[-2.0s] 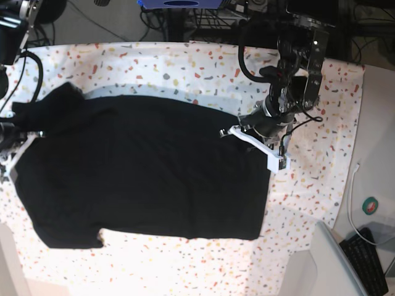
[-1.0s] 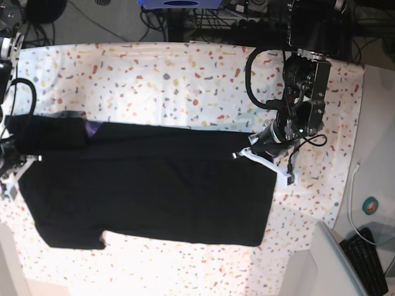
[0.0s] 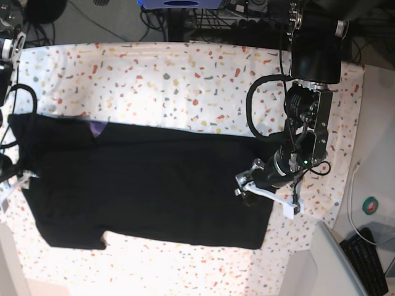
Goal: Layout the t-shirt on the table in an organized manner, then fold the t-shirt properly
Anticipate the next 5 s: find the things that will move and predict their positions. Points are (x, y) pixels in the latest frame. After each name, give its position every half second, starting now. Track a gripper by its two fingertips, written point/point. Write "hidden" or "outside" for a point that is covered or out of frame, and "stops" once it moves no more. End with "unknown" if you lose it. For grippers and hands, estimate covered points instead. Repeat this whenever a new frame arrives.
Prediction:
robot's left gripper: (267, 188)/(243, 199) (272, 144)/(272, 144) (254, 132)/(254, 132) (240, 158)/(240, 158) (244, 190)/(244, 190) (261, 186)/(261, 186) (231, 163)/(231, 163) (243, 174)/(243, 175) (281, 195)/(281, 195) (300, 128)/(299, 128) (297, 134)/(297, 134)
robot's right gripper: (30, 182)/(12, 178) (45, 161)/(26, 160) (47, 160)/(28, 158) (47, 160)/(27, 158) (47, 160)/(27, 159) (47, 158)/(28, 157) (53, 154)/(33, 152) (53, 154)/(33, 153) (51, 154)/(32, 153) (22, 136)/(1, 130) (10, 134)/outside

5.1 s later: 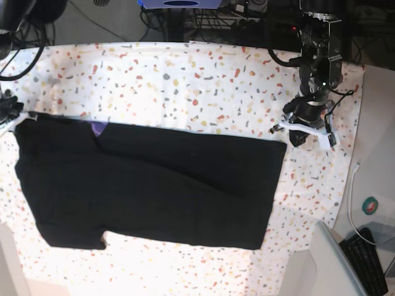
black t-shirt: (142, 184) (142, 184) (142, 184) (142, 184) (141, 184) (141, 184) (141, 184) (141, 183) (141, 181) (141, 180) (142, 158)
robot's left gripper: (295, 144)/(295, 144) (280, 145)/(280, 146) (284, 140)/(284, 140) (294, 129)/(285, 133) (303, 136)/(283, 148) (293, 145)/(275, 158) (273, 149)/(270, 151) (272, 146)/(271, 147) (272, 146)/(271, 147) (270, 140)/(269, 141) (273, 112)/(272, 113)
robot's right gripper: (18, 134)/(14, 132) (8, 136)/(8, 136) (7, 142)/(7, 142) (13, 129)/(13, 129) (24, 142)/(10, 139) (7, 117)/outside (9, 129)/(6, 106) (14, 130)/(12, 108) (15, 128)/(14, 113) (15, 126)/(15, 125) (10, 104)/(9, 103)

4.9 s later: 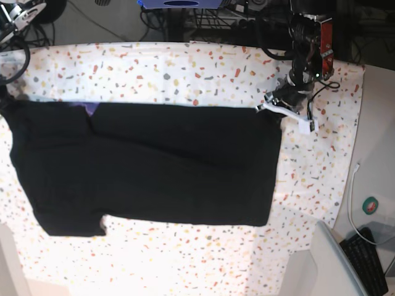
black t-shirt: (141, 165) (149, 131) (149, 131) (151, 129) (151, 129) (151, 129) (152, 128) (153, 126) stops
robot's left gripper: (272, 120)/(271, 121) (288, 89)/(287, 89) (290, 89)/(288, 89) (327, 102)/(307, 114) (329, 112)/(329, 112) (330, 111)/(330, 111) (326, 108)/(326, 108) (326, 111)/(326, 111) (328, 111)/(328, 111) (328, 110)/(328, 110) (325, 119)/(325, 119)
robot's right gripper: (10, 111)/(10, 110) (15, 80)/(15, 79) (19, 75)/(18, 74) outside (37, 166)/(19, 157) (39, 164)/(27, 158) (30, 163)/(29, 163) (33, 139)/(32, 138) (34, 165)/(14, 152) (47, 170)/(31, 160) (40, 169)/(38, 168)

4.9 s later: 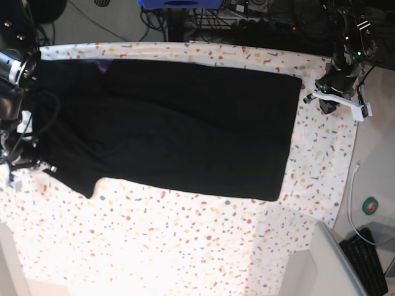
black t-shirt: (155, 126) (154, 126) (154, 126) (154, 125) (151, 122) (152, 123) (155, 125) (156, 125) (157, 116) (159, 105) (160, 107)
robot's left gripper: (327, 111)/(327, 111) (322, 166)/(297, 178) (287, 165)/(273, 170) (283, 155)/(282, 155) (276, 134)/(275, 134) (310, 141)/(283, 152) (299, 186)/(278, 199) (281, 169)/(275, 172) (291, 134)/(290, 134) (301, 131)/(288, 137) (306, 172)/(289, 181)
robot's right gripper: (43, 164)/(41, 164) (33, 176)/(31, 175) (36, 178)/(34, 178) (36, 178)/(34, 178) (36, 178)/(35, 178) (37, 178)/(35, 177) (40, 178)/(38, 177) (47, 178)/(46, 177) (43, 163)/(41, 162) stops

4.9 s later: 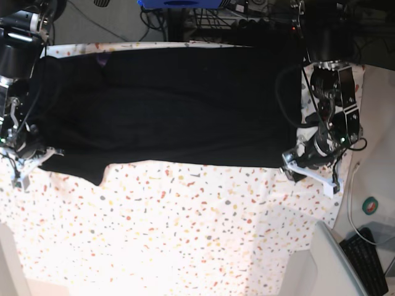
black t-shirt: (160, 107) (160, 107) (160, 107) (160, 107) (160, 108) (160, 108) (160, 108) (161, 108) (163, 112) (163, 125) (161, 129)
robot's left gripper: (308, 168)/(290, 176) (303, 163)/(287, 172) (301, 164)/(285, 172) (299, 177)/(280, 185) (295, 166)/(277, 174) (297, 170)/(280, 178) (299, 166)/(282, 174) (295, 167)/(284, 172) (290, 173)/(289, 173) (294, 193)/(293, 193) (295, 205)/(294, 205)
robot's right gripper: (44, 163)/(42, 163) (44, 163)/(42, 163) (43, 166)/(42, 166) (43, 166)/(42, 166) (43, 167)/(42, 166) (46, 166)/(44, 166) (46, 166)/(44, 166) (46, 166)/(44, 166) (49, 164)/(48, 164) (53, 194)/(52, 194) (46, 215)/(45, 215)

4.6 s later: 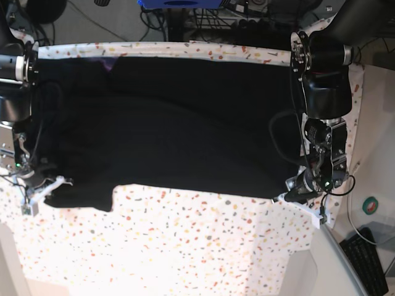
black t-shirt: (163, 128) (161, 129) (159, 131) (157, 133) (154, 122) (151, 111) (152, 109) (153, 107) (155, 104) stops
robot's left gripper: (295, 199)/(294, 199) (295, 207)/(294, 207) (299, 197)/(299, 198) (298, 178)/(298, 178) (300, 157)/(299, 158) (297, 135)/(296, 135) (296, 134)/(295, 134) (299, 125)/(298, 126) (297, 126)/(297, 126) (309, 145)/(291, 149) (289, 130)/(289, 130)
robot's right gripper: (51, 201)/(50, 200) (44, 214)/(43, 214) (47, 196)/(46, 196) (43, 184)/(42, 184) (29, 153)/(28, 153) (30, 129)/(28, 129) (28, 129)/(27, 129) (34, 117)/(32, 117) (45, 109)/(31, 108) (23, 132)/(12, 129) (17, 125)/(16, 125)

